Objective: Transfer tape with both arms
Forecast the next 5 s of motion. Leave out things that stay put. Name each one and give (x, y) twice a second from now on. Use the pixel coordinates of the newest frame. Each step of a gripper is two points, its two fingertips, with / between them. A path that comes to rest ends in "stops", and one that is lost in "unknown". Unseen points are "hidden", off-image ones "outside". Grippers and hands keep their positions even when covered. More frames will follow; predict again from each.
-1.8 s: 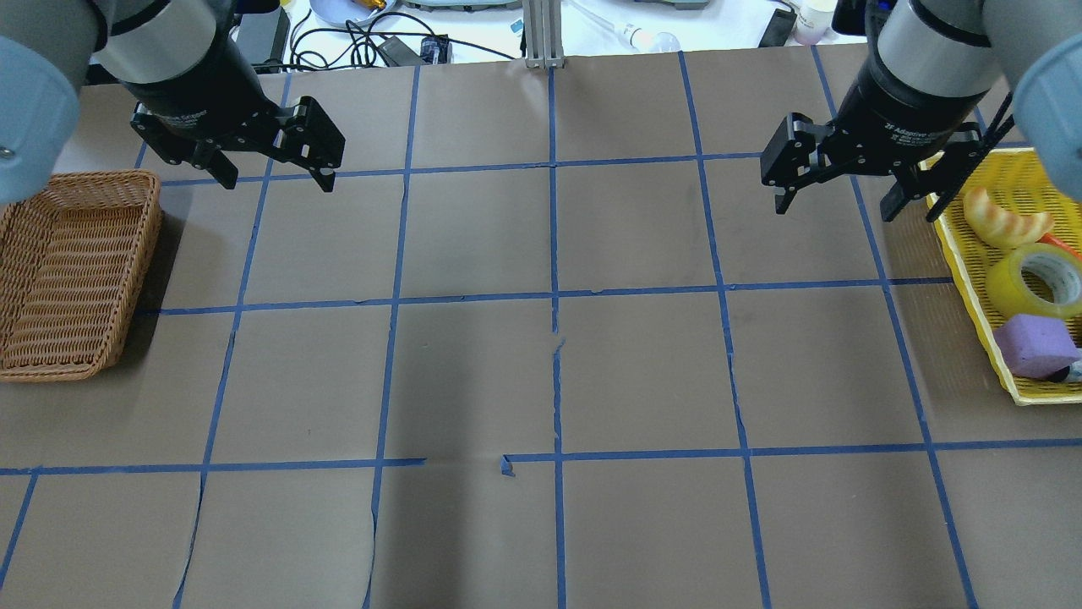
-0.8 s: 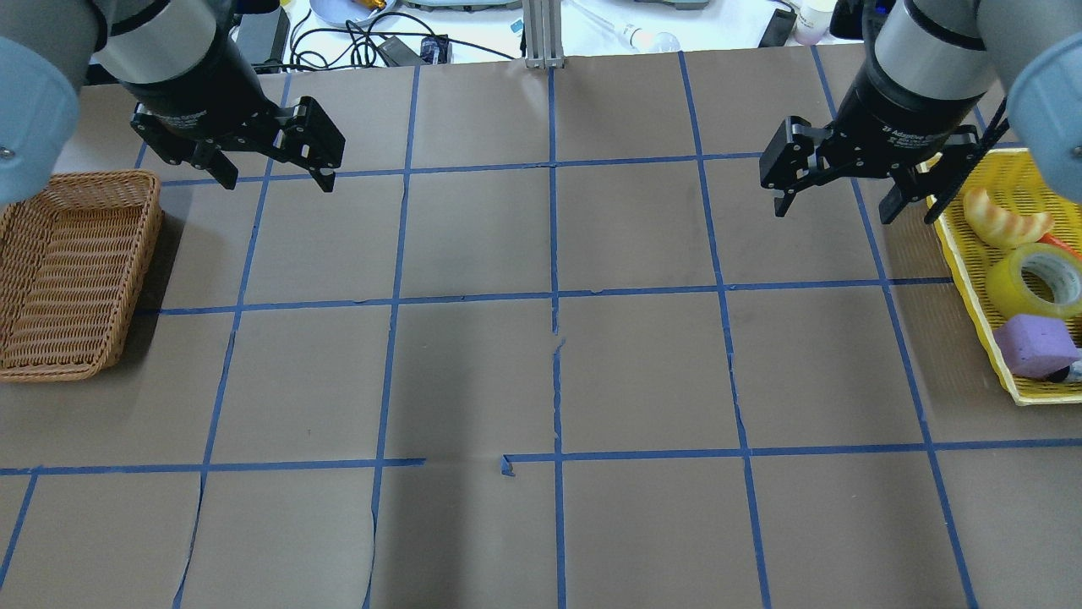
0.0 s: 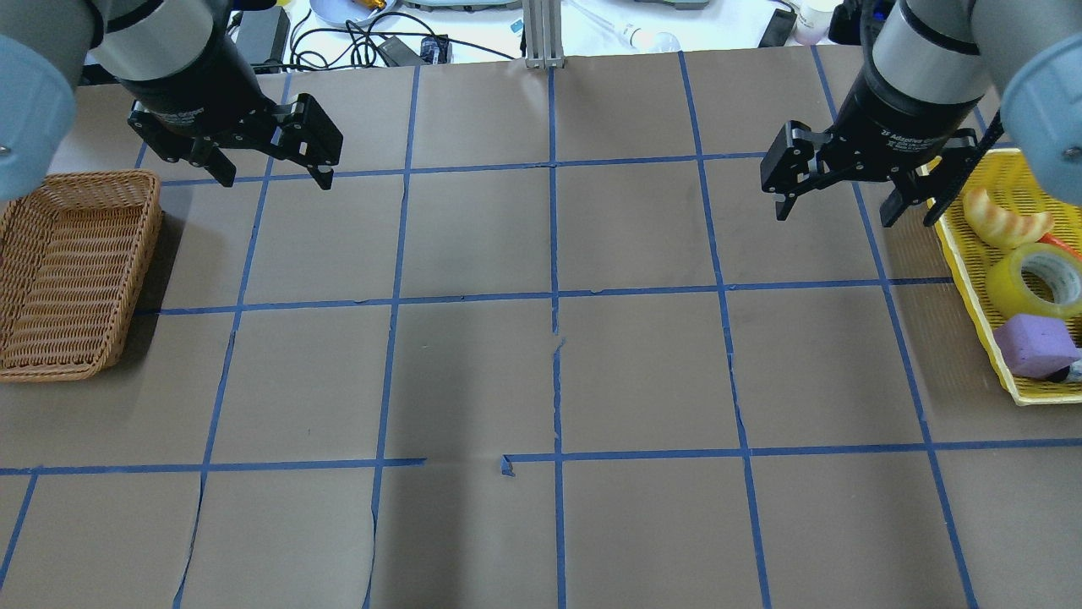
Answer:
yellow tape roll: (1036, 283) (1036, 283) (1036, 283) (1036, 283) (1036, 283) (1036, 283) (1036, 283) (1036, 283) (1043, 284) (996, 276) (870, 251)
robot's right gripper: (784, 212)/(880, 218) (782, 212)/(879, 218) (784, 213)/(881, 220) (895, 201)/(999, 209) (1016, 193)/outside (1019, 228)/outside (983, 257)/(1056, 276) (989, 271)/(1048, 288) (1017, 270)/(1034, 275) (1018, 205)/(1037, 209) (851, 185)/(869, 187)

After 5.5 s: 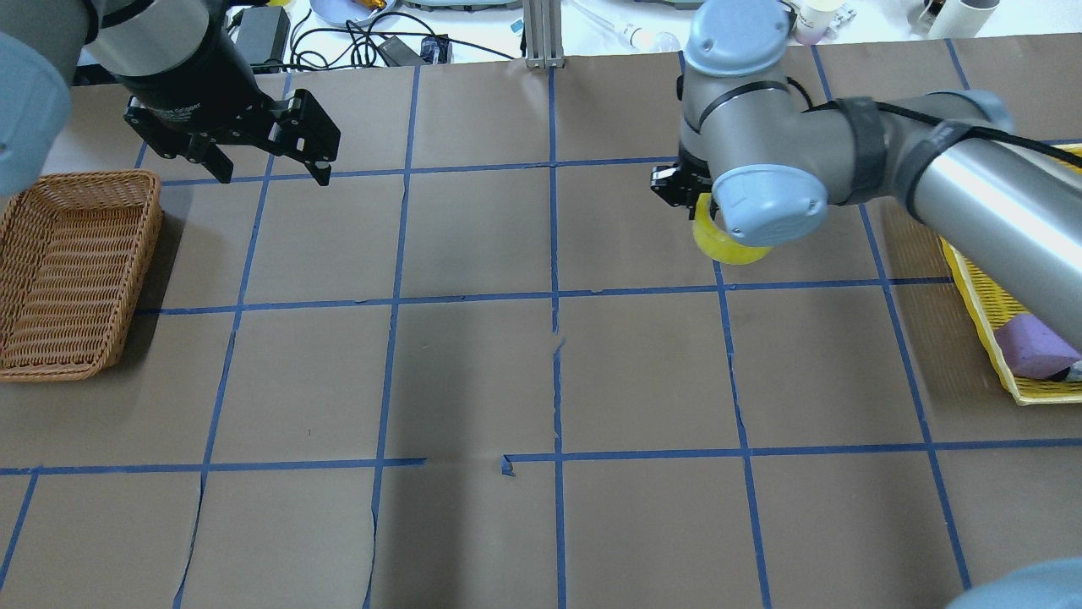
yellow tape roll: (734, 225) (637, 266) (569, 293) (555, 293) stops
robot's left gripper: (233, 177)/(324, 178) (233, 177)/(323, 178) (233, 176)/(323, 178) (231, 176)/(322, 177) (229, 175)/(319, 176) (237, 175)/(326, 176) (282, 171)/(364, 169) (408, 219)/(479, 221) (470, 261)/(534, 262) (486, 275)/(546, 275) (495, 291)/(553, 292)
robot's right gripper: (665, 221)/(681, 221) (575, 262)/(589, 263) (531, 284)/(544, 285) (499, 270)/(536, 275) (560, 216)/(622, 223) (711, 159)/(787, 164) (775, 192)/(863, 193) (769, 223)/(862, 220) (756, 211)/(846, 207) (755, 207)/(846, 202) (755, 191)/(846, 185)

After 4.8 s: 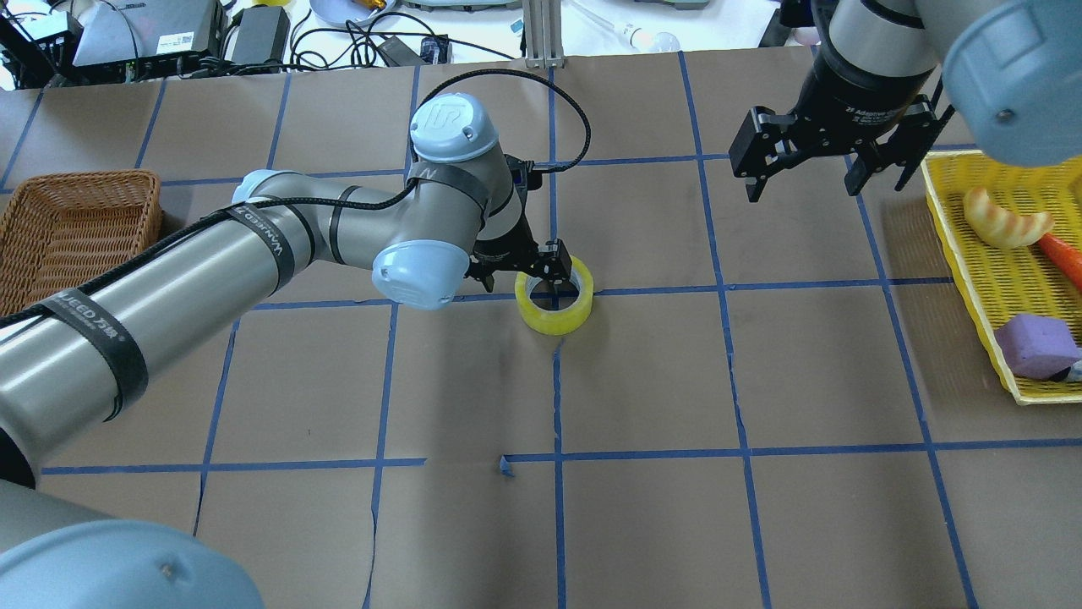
yellow tape roll: (555, 293) (555, 292) (558, 287) (459, 249) (326, 211) (170, 217) (79, 218) (55, 234) (75, 250) (85, 259) (85, 259)
robot's left gripper: (494, 287)/(553, 288) (499, 289)/(554, 291) (521, 289)/(536, 288) (469, 245)/(482, 244) (295, 212)/(309, 212) (121, 207)/(133, 211) (23, 208)/(34, 213) (33, 221)/(43, 227) (41, 230)/(58, 240) (8, 188)/(53, 214) (86, 137)/(148, 151)
robot's right gripper: (755, 193)/(846, 188) (754, 189)/(845, 184) (755, 189)/(846, 183) (755, 189)/(846, 183) (751, 169)/(841, 164) (753, 175)/(844, 169) (755, 181)/(846, 175) (761, 183)/(852, 176) (779, 187)/(872, 176) stops

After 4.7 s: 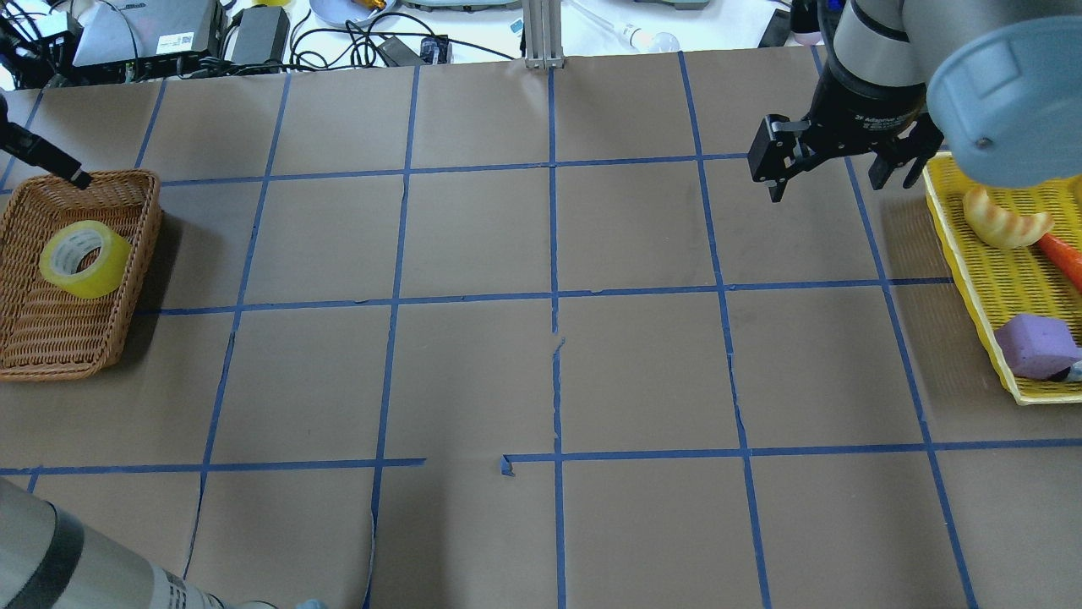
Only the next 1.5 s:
robot's left gripper: (32, 159)/(82, 183) (133, 127)/(205, 134) (251, 156)/(335, 147) (261, 180)/(347, 170)

